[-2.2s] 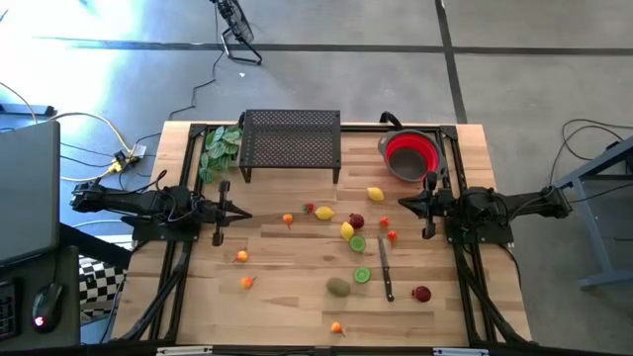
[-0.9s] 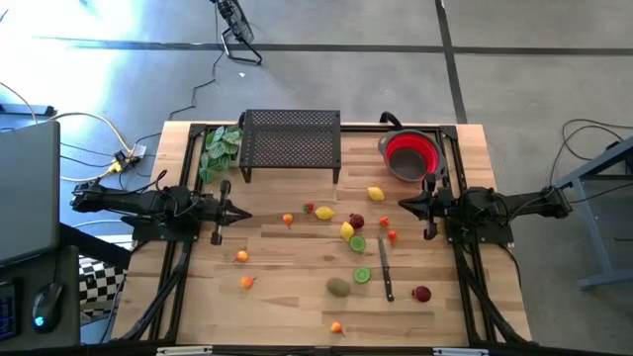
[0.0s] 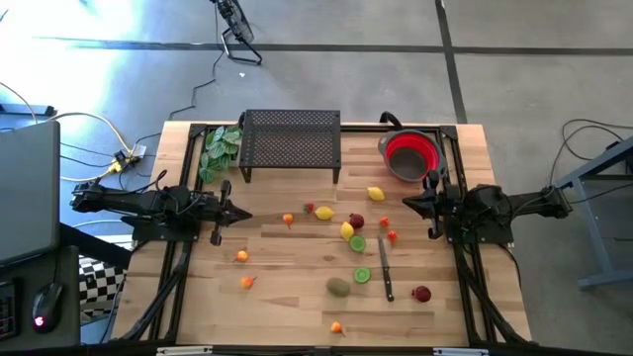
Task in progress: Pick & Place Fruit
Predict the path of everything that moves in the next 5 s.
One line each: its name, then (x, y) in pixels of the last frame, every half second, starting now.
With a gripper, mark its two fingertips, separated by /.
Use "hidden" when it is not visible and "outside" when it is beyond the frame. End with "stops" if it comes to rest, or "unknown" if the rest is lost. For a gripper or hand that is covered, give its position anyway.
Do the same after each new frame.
robot's right gripper: (403, 200)/(403, 200) (403, 201)/(403, 200) (402, 201)/(402, 201) (403, 197)/(403, 196) (403, 189)/(403, 189) (396, 184)/(396, 184) (388, 173)/(388, 173) (392, 152)/(392, 152) (387, 148)/(387, 148) (394, 145)/(394, 144) (404, 133)/(404, 133)

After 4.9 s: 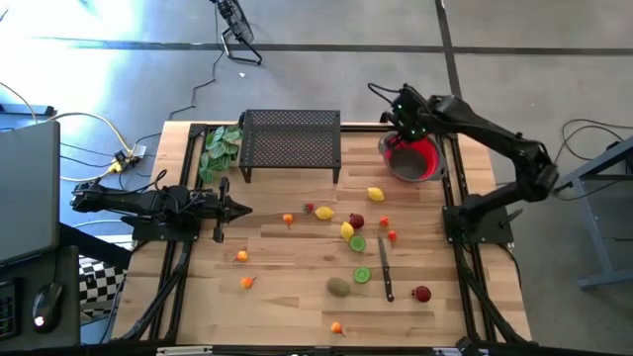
robot's right gripper: (403, 135)/(404, 135) (408, 124)/(408, 124) (397, 152)/(405, 142) (395, 175)/(402, 162) (399, 181)/(407, 169) (400, 186)/(408, 174) (398, 186)/(406, 175) (398, 182)/(402, 176) (398, 179)/(399, 178) stops

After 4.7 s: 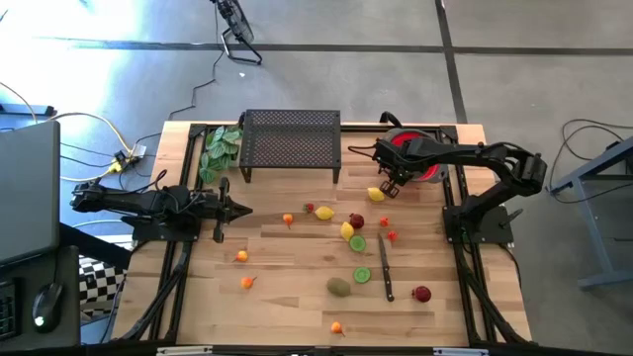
red and gray colander: (413, 155) (413, 155) (413, 155) (400, 135) (390, 109) (379, 95) (355, 90) (329, 92) (322, 104) (314, 117) (309, 128)
robot's right gripper: (396, 178)/(397, 177) (397, 178)/(397, 177) (397, 178)/(397, 177) (384, 159)/(384, 159) (375, 134)/(376, 133) (368, 125)/(369, 124) (348, 123)/(348, 123) (326, 130)/(327, 129) (321, 145)/(321, 144) (323, 152)/(323, 152) (320, 152)/(319, 149)

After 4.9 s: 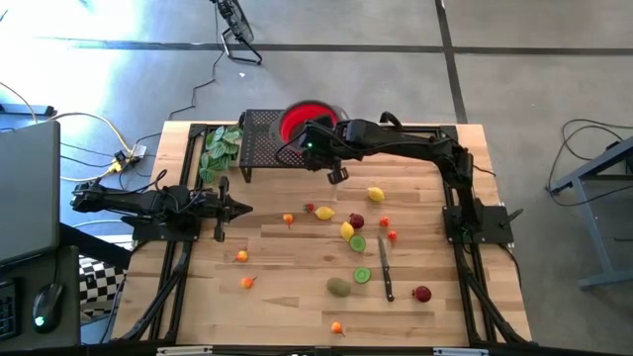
robot's right gripper: (321, 152)/(320, 150) (323, 157)/(320, 147) (329, 161)/(324, 146) (343, 155)/(343, 138) (356, 165)/(356, 161) (357, 165)/(357, 165) (357, 172)/(357, 172) (360, 179)/(360, 179) (357, 158)/(357, 158) (352, 150)/(352, 150) (347, 144)/(347, 144)

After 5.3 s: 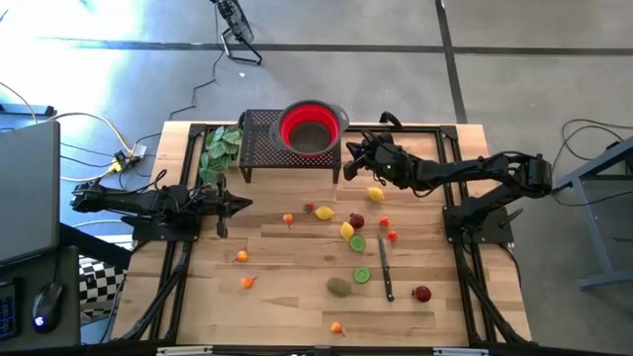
red and gray colander: (309, 128) (309, 128) (309, 128) (309, 128) (306, 127) (303, 126) (296, 123) (280, 119) stops
robot's right gripper: (346, 144)/(346, 144) (346, 148)/(346, 148) (337, 160)/(337, 160) (326, 157)/(327, 157) (334, 146)/(334, 146) (336, 135)/(336, 135) (322, 139)/(322, 139) (300, 135)/(300, 135) (292, 147)/(292, 147) (298, 161)/(298, 161) (311, 164)/(311, 164)

